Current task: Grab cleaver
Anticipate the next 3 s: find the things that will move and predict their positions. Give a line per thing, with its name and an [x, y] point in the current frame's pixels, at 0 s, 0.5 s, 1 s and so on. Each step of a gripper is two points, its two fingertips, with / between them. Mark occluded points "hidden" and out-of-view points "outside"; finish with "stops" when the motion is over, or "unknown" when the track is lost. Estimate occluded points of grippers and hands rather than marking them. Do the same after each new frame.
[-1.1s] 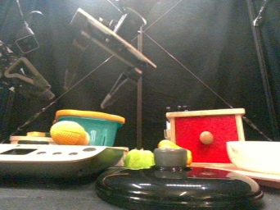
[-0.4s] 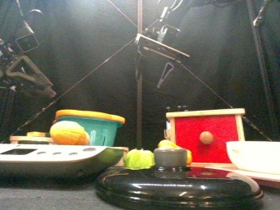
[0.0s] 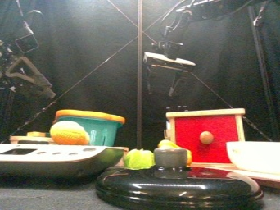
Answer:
right gripper: [150, 93]/[170, 96] [153, 107]/[172, 109] [157, 113]/[175, 114] [163, 117]/[173, 117] [166, 118]/[171, 118] [165, 117]/[169, 117] [164, 115]/[168, 115]

